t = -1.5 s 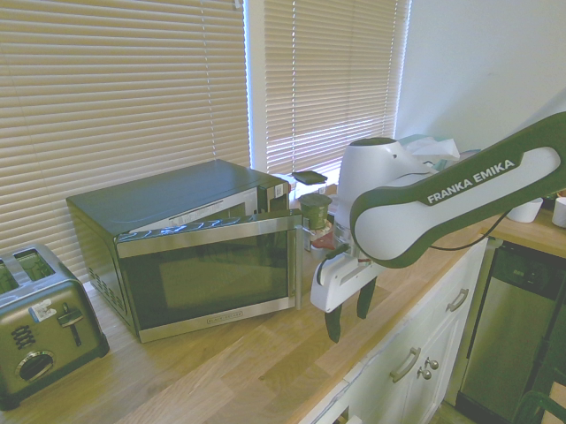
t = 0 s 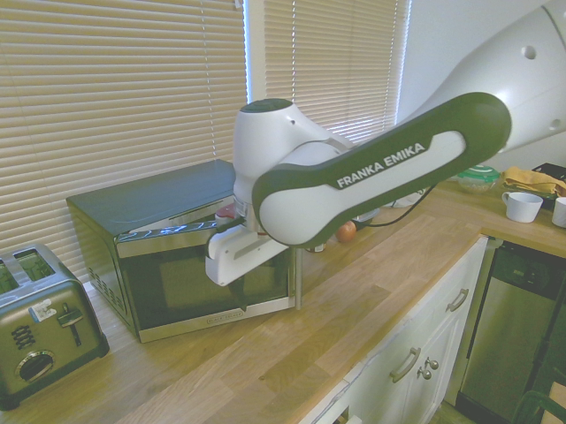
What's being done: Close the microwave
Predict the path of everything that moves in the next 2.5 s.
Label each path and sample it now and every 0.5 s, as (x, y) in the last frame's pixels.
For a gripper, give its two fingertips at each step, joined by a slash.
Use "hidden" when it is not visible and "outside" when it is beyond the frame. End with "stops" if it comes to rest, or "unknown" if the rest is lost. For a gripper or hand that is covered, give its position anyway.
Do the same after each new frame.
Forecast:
microwave door: (215, 275) (210, 270) (200, 259) (195, 257) stops
gripper: (278, 282)/(245, 304) (259, 258)/(225, 272) (246, 240)/(214, 252) (253, 252)/(221, 263) (308, 272)/(278, 284) unknown

